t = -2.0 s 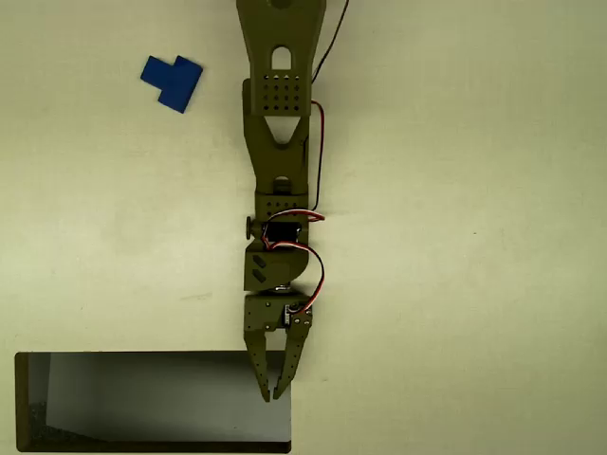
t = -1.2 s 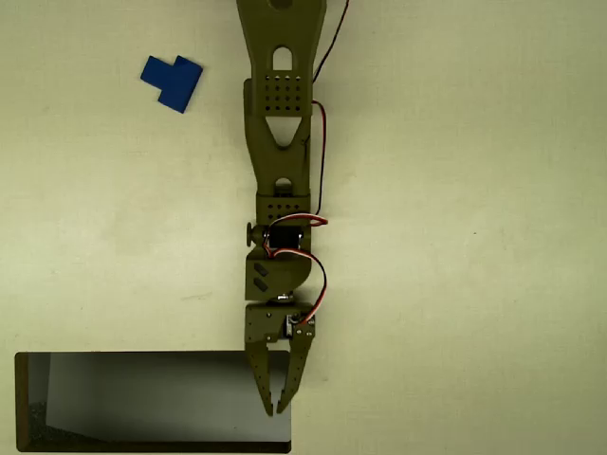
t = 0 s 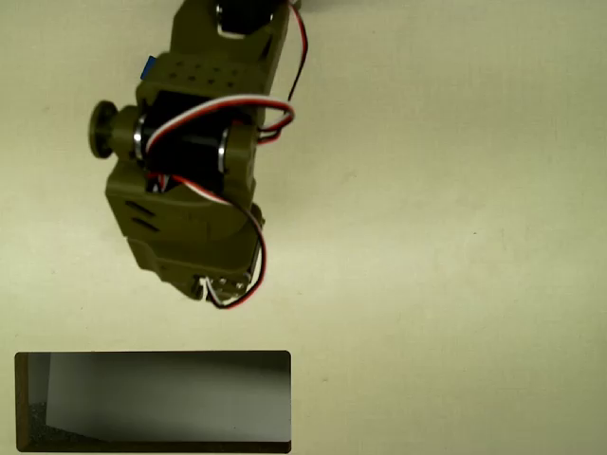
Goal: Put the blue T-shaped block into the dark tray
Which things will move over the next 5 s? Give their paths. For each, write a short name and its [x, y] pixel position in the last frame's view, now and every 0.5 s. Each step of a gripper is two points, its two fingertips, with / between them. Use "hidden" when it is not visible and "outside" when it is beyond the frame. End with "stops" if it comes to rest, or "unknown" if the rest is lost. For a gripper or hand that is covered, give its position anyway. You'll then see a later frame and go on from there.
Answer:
blue T-shaped block: [174, 82] hidden hidden [174, 82] [173, 82] [174, 120] [171, 166] [169, 175] [186, 178] [208, 182] [220, 183]
olive robot gripper: [200, 299]/[212, 298] [193, 100]/[204, 97] [185, 72]/[195, 68] [178, 45]/[187, 40] [170, 58]/[178, 52] [171, 98]/[180, 92] [166, 143]/[174, 137] [121, 116]/[129, 110] [140, 135]/[148, 128] [178, 169]/[186, 163] [170, 161]/[178, 155]

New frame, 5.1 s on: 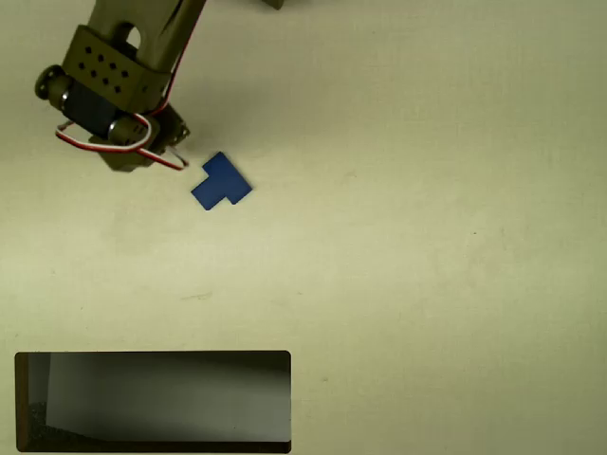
blue T-shaped block: [222, 182] [215, 198] [200, 233] [187, 261] [176, 281] [182, 289] [208, 325] [234, 357] hidden hidden hidden
olive robot gripper: [159, 152]/[168, 145] [209, 150]/[217, 144] [201, 202]/[209, 196] [189, 230]/[198, 224] [172, 234]/[181, 228] [148, 271]/[157, 266] [183, 315]/[192, 311] [210, 354]/[220, 352] [237, 375]/[246, 372] [264, 395]/[273, 393] [275, 402]/[284, 399]

